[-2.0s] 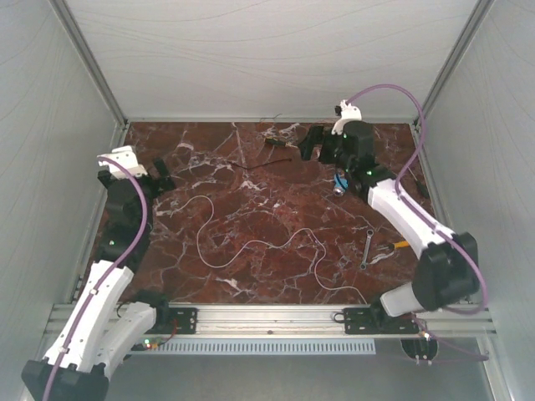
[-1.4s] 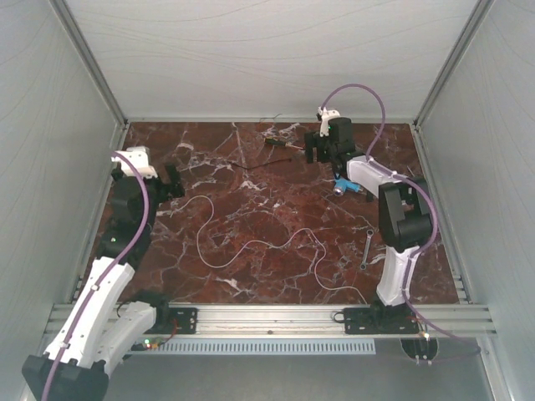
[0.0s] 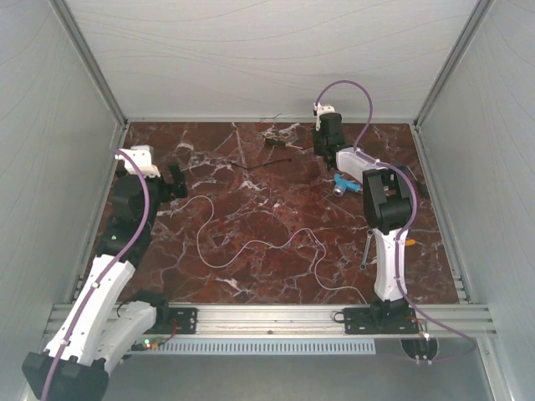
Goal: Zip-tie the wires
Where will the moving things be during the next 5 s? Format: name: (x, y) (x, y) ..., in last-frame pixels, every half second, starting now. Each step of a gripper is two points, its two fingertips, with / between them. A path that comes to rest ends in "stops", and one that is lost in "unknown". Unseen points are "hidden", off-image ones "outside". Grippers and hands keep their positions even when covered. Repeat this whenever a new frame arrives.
green wire: (303, 139) (304, 137) (304, 125) (296, 105) (279, 93) (258, 121) (239, 155) (240, 176) (239, 187) stops
robot's left gripper: (149, 175)/(182, 172) (150, 176)/(183, 173) (151, 177)/(183, 174) (151, 177)/(184, 174) (159, 175)/(191, 176) (195, 178)/(220, 196) (224, 192)/(237, 222) (232, 195)/(240, 217) (245, 213)/(244, 240) (238, 203)/(243, 229) (243, 215)/(243, 236)
robot's right gripper: (318, 146)/(321, 145) (320, 135)/(322, 135) (317, 118)/(319, 117) (306, 78)/(309, 77) (297, 68)/(299, 67) (272, 100)/(274, 98) (264, 137)/(265, 134) (270, 154)/(270, 151) (266, 161)/(266, 157) (262, 163)/(262, 160) (262, 163)/(262, 160)

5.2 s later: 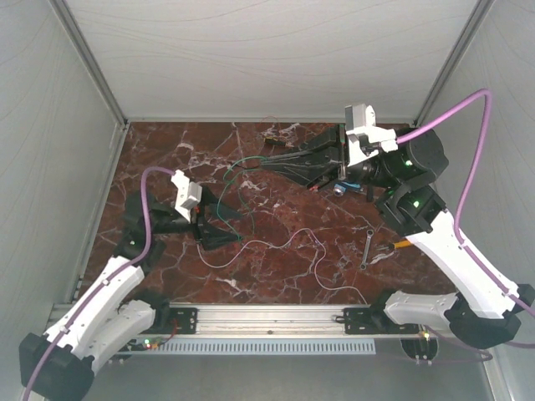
green wire: (237, 189) (235, 185) (242, 183) (245, 179) (260, 163) (275, 163) (267, 169) (260, 184) (252, 198) (233, 188) (227, 168)
robot's left gripper: (244, 216)/(244, 237) (234, 203)/(240, 226) (236, 204)/(241, 232) (251, 218)/(251, 218) (218, 191)/(219, 191) (199, 187)/(200, 187) (194, 189)/(194, 189) (173, 177)/(174, 177) (191, 194)/(191, 194) (194, 162)/(194, 163) (195, 137)/(196, 137)
robot's right gripper: (260, 162)/(260, 159) (261, 158)/(261, 155) (264, 157)/(265, 153) (266, 156)/(267, 153) (297, 158)/(299, 156) (333, 158)/(336, 157) (353, 153)/(356, 153) (359, 151)/(362, 151) (323, 199)/(328, 197) (277, 219)/(291, 206) (257, 231)/(268, 211)

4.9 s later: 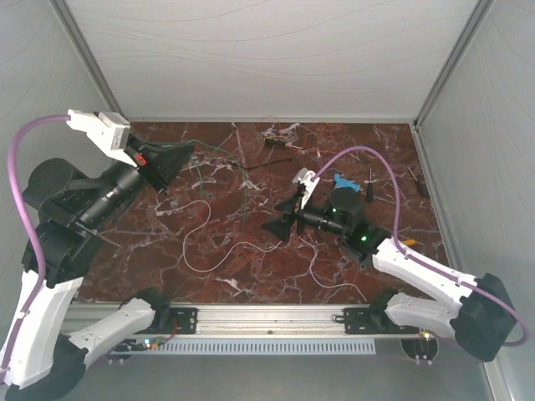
green wire: (227, 169) (225, 165) (227, 164) (229, 165) (233, 191) (238, 221) (240, 228) (242, 237) stops
robot's left gripper: (195, 143)/(195, 143) (199, 130)/(199, 130) (202, 129)/(202, 129) (199, 125)/(200, 126) (203, 165)/(203, 165) (192, 196)/(193, 196) (180, 210)/(180, 211) (174, 216)/(175, 217) (180, 224)/(181, 224) (179, 223)/(189, 229) (171, 211)/(199, 223)
robot's right gripper: (262, 225)/(273, 207) (252, 236)/(259, 210) (241, 252)/(241, 224) (236, 243)/(236, 241) (262, 229)/(263, 227) (296, 258)/(298, 257) (297, 277)/(299, 276) (302, 292)/(304, 292) (298, 291)/(302, 290) (290, 286)/(301, 284) (293, 273)/(306, 270)

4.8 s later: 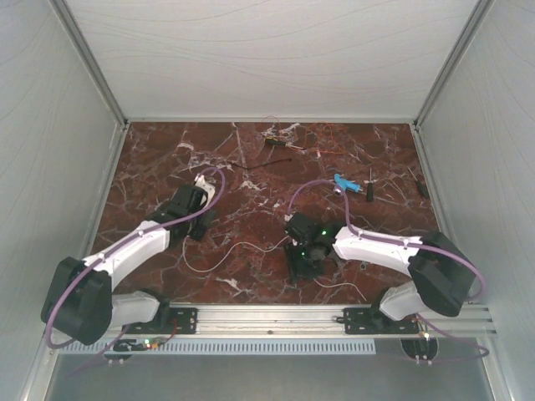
orange wire: (311, 139) (311, 139) (311, 139) (311, 139) (311, 139) (304, 134) (295, 127) (277, 119) (265, 122) (264, 129) (267, 137)
robot's left gripper: (173, 218)/(197, 229) (170, 206)/(199, 215) (169, 198)/(201, 206) (175, 198)/(205, 208) (178, 200)/(208, 209) (180, 200)/(209, 210) (180, 200)/(210, 210) (180, 200)/(209, 210) (176, 195)/(206, 204) (190, 188)/(218, 204) (216, 180)/(236, 199)
robot's right gripper: (292, 282)/(304, 280) (291, 242)/(312, 239) (302, 157)/(326, 164) (333, 139)/(346, 155) (336, 140)/(345, 155) (335, 146)/(336, 147) (323, 125)/(323, 126) (282, 91)/(283, 91) (260, 75)/(261, 74) (268, 62)/(269, 60) (279, 68)/(280, 66)

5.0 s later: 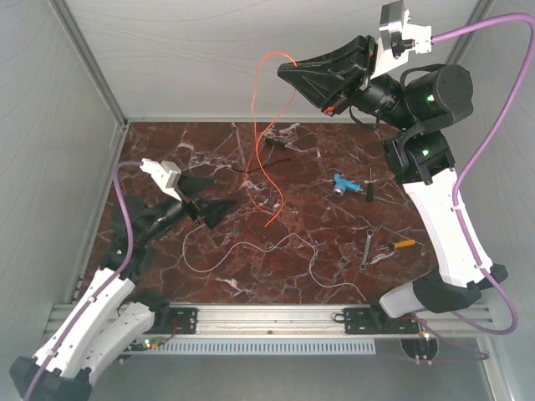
orange wire: (267, 137) (273, 144) (278, 151) (283, 173) (286, 190) (285, 212) (283, 234) (275, 250) (269, 255) (266, 254) (264, 255)
robot's left gripper: (217, 179)/(236, 198) (251, 186)/(261, 207) (263, 185)/(263, 186) (218, 173)/(218, 173) (188, 185)/(189, 185) (184, 208)/(184, 208) (179, 213)/(180, 213) (175, 214)/(176, 214) (179, 218)/(179, 219) (181, 209)/(182, 210) (176, 201)/(192, 217)
robot's right gripper: (279, 69)/(280, 66) (285, 77)/(286, 74) (297, 81)/(298, 78) (320, 126)/(321, 124) (337, 174)/(339, 173) (335, 220)/(337, 220) (326, 246)/(328, 246) (312, 262)/(314, 262) (300, 269)/(302, 268) (296, 266)/(301, 265) (294, 263)/(305, 261)

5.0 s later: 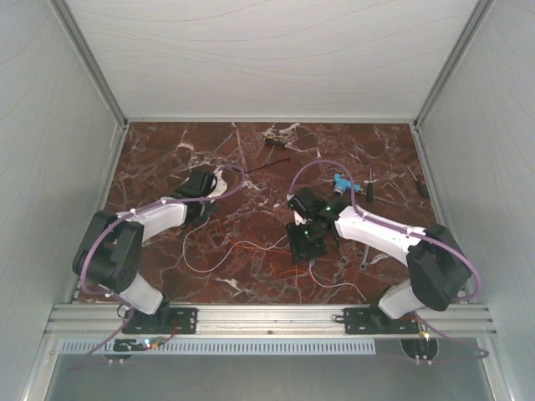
black zip tie: (261, 167) (261, 167) (261, 167) (261, 167) (261, 167) (261, 167) (261, 167) (261, 169) (275, 177) (292, 187) (293, 186)
robot's left gripper: (176, 200)/(193, 217) (173, 195)/(196, 213) (164, 180)/(193, 195) (146, 168)/(182, 171) (144, 168)/(181, 169) (150, 168)/(186, 171) (153, 168)/(188, 173) (154, 168)/(190, 173) (155, 170)/(190, 175) stops
robot's right gripper: (294, 263)/(306, 260) (294, 245)/(314, 241) (284, 209)/(313, 207) (305, 149)/(329, 162) (276, 141)/(295, 161) (266, 150)/(283, 167) (273, 157)/(283, 165) (277, 161)/(281, 163) (283, 169)/(284, 170) (300, 172)/(302, 172) (303, 168)/(307, 169)

